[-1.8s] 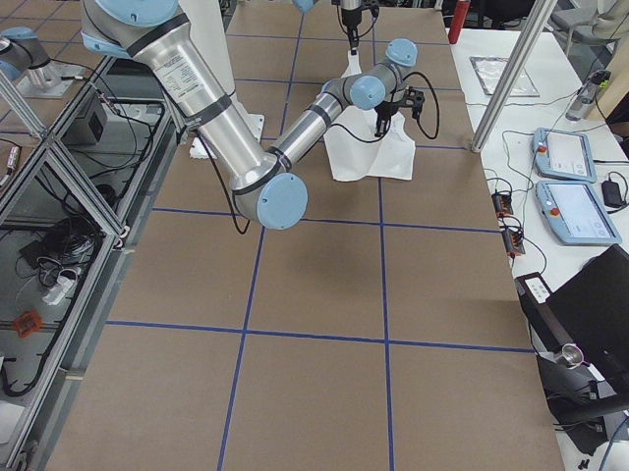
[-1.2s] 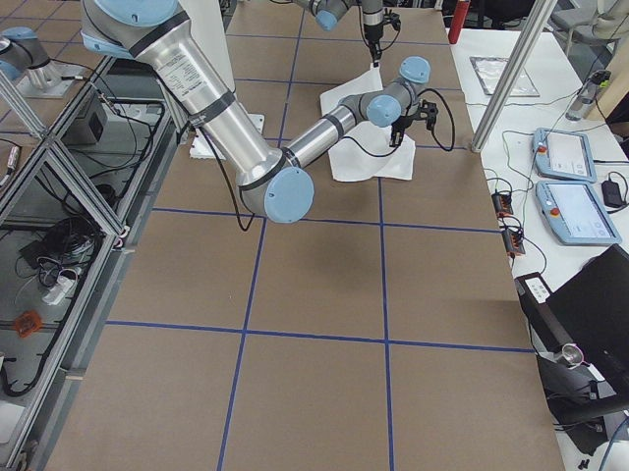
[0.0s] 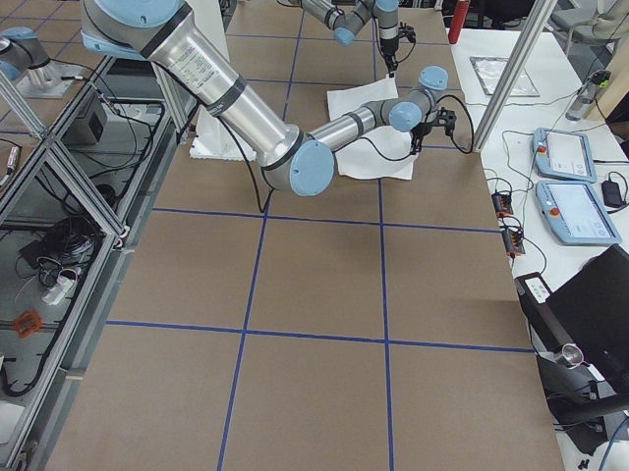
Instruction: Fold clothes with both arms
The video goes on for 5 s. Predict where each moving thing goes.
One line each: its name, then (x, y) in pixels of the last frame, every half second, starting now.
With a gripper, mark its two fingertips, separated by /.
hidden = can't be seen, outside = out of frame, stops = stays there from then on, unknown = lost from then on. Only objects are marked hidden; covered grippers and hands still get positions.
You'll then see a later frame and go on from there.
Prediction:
white garment: (371, 132) (371, 133) (371, 134) (371, 134) (371, 134) (371, 134) (371, 134) (371, 134) (368, 138) (351, 147) (324, 160)
robot's left gripper: (391, 77)/(391, 78) (390, 79)/(391, 80) (388, 74)/(392, 83) (387, 70)/(393, 80) (387, 67)/(393, 77) stops
robot's right gripper: (412, 153)/(412, 154) (408, 148)/(408, 149) (407, 142)/(407, 154) (393, 141)/(393, 161) (361, 153)/(359, 173) (347, 163)/(346, 181) (343, 165)/(342, 180) (342, 169)/(342, 174) (345, 166)/(345, 167) (329, 179)/(329, 179) (287, 182)/(287, 183)

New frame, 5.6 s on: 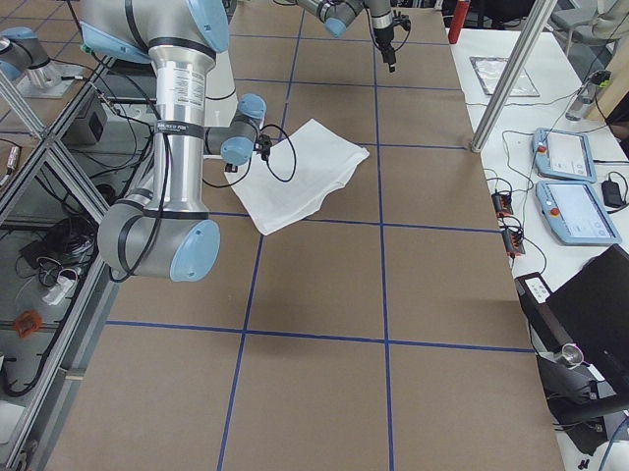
white garment: (293, 175) (287, 176) (286, 177) (286, 177) (286, 177) (286, 177) (286, 177) (290, 175) (306, 166) (326, 157) (351, 150)
robot's left gripper: (386, 64)/(392, 73) (383, 66)/(388, 75) (355, 84)/(360, 93) (315, 104)/(320, 113) (299, 116)/(304, 126) (301, 119)/(306, 129) (306, 123)/(310, 131) (309, 128)/(309, 128) (328, 118)/(329, 118) (361, 114)/(362, 114) (394, 114)/(394, 115)
robot's right gripper: (230, 170)/(230, 171) (223, 159)/(222, 171) (273, 132)/(271, 154) (308, 123)/(306, 146) (314, 122)/(312, 146) (316, 122)/(314, 145) (317, 123)/(315, 146) stops

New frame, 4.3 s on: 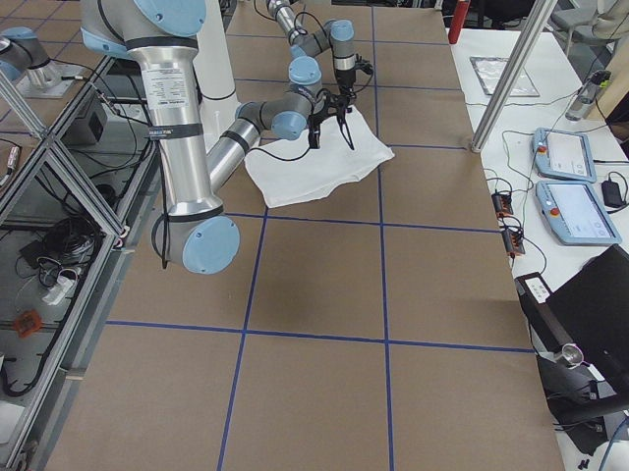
white garment: (317, 160) (343, 152) (360, 147) (364, 146) stops
robot's left gripper: (350, 113)/(350, 113) (384, 112)/(385, 113) (407, 116)/(407, 117) (416, 115)/(416, 115) (424, 103)/(427, 107) (419, 82)/(424, 89) (394, 64)/(398, 71) (379, 66)/(382, 73) (376, 69)/(379, 76) stops
robot's right gripper: (319, 124)/(317, 147) (320, 125)/(318, 148) (321, 126)/(319, 149) (321, 127)/(319, 150) (326, 127)/(324, 150) (337, 123)/(336, 144) (340, 131)/(341, 148) (341, 138)/(344, 154) (327, 144)/(329, 159) (324, 152)/(327, 166) (323, 156)/(326, 169)

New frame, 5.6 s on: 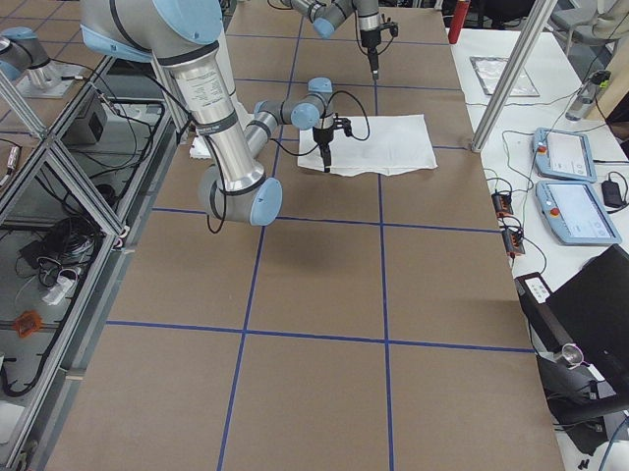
robot's right gripper: (324, 159)/(327, 172) (329, 163)/(334, 176) (330, 171)/(335, 184) (330, 178)/(336, 191) (342, 157)/(349, 169) (353, 146)/(360, 158) (350, 149)/(357, 160) (354, 157)/(362, 168) (355, 159)/(363, 170) (356, 162)/(364, 173) (359, 165)/(367, 175)

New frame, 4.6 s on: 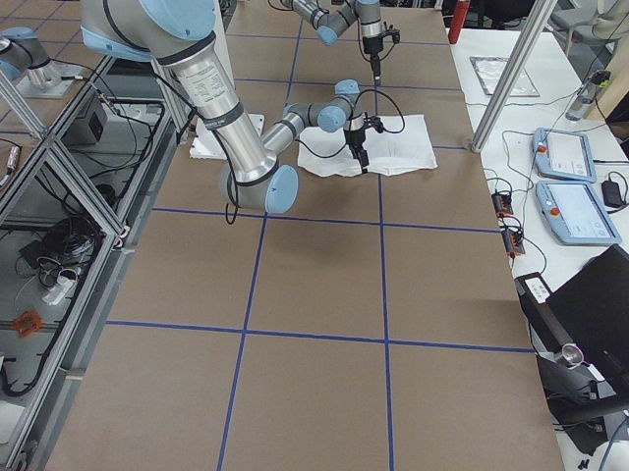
robot's left gripper: (376, 80)/(378, 86) (377, 80)/(378, 87) (377, 80)/(378, 87) (377, 80)/(378, 87) (376, 79)/(377, 85) (373, 76)/(374, 82) (368, 80)/(369, 87) (357, 88)/(358, 94) stops
robot's right gripper: (357, 163)/(365, 173) (360, 165)/(368, 176) (362, 169)/(371, 180) (362, 181)/(372, 193) (358, 163)/(367, 178) (340, 144)/(344, 162) (329, 148)/(328, 166) (320, 150)/(313, 166) (314, 154)/(301, 168) (309, 159)/(295, 172) (307, 163)/(294, 176)

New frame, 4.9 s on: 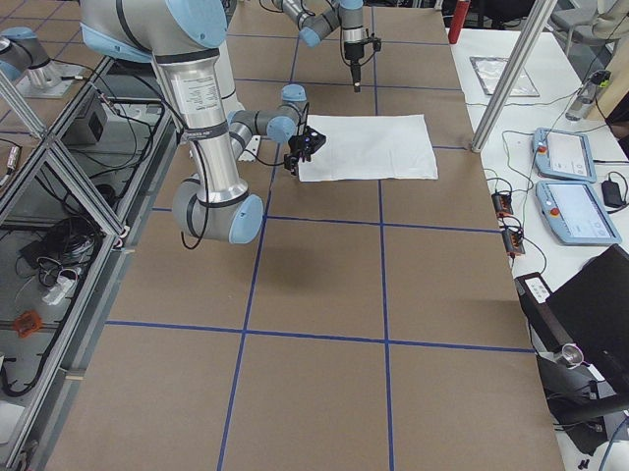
robot's left gripper: (356, 87)/(357, 93) (356, 87)/(357, 93) (356, 87)/(357, 93) (356, 87)/(357, 93) (356, 87)/(357, 93) (356, 88)/(357, 93) (356, 88)/(357, 94) (356, 88)/(357, 94) (355, 89)/(357, 95) (336, 95)/(341, 101) (307, 105)/(316, 113)
robot's right gripper: (308, 162)/(294, 175) (306, 165)/(292, 177) (306, 162)/(292, 174) (307, 161)/(293, 173) (307, 162)/(293, 174) (307, 163)/(294, 175) (306, 164)/(296, 174) (307, 164)/(302, 169) (308, 162)/(308, 163) stops

